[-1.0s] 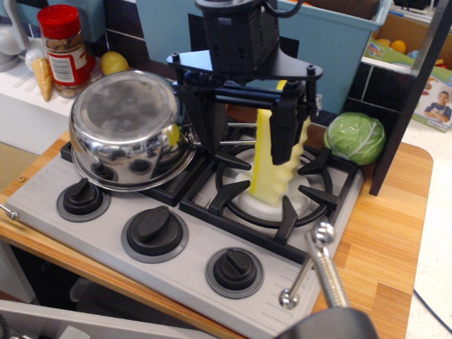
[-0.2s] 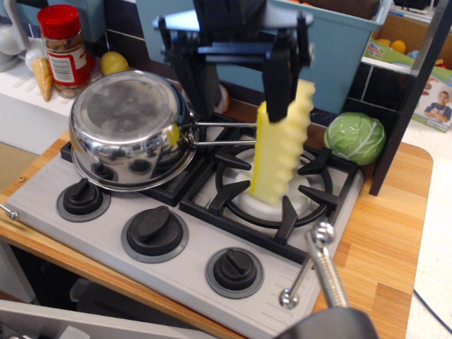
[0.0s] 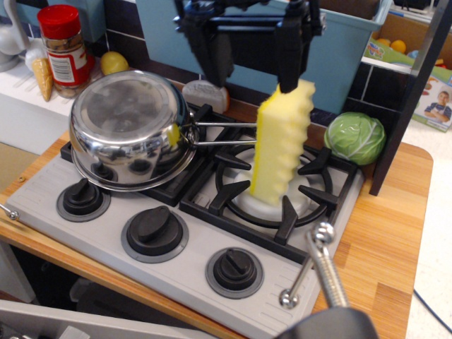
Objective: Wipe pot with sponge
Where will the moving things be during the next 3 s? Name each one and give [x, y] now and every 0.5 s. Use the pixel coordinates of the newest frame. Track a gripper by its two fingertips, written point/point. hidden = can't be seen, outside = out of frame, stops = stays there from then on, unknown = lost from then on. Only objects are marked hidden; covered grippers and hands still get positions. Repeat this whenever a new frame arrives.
yellow sponge: [280, 141] [280, 141] [280, 141] [277, 142] [254, 99] [173, 50] [119, 51]
black robot gripper: [220, 85]/[286, 92] [240, 98]/[299, 109] [259, 111]/[313, 127] [256, 135]/[295, 142] [230, 88]/[262, 88] [148, 42]/[167, 36] [97, 49]/[107, 45]

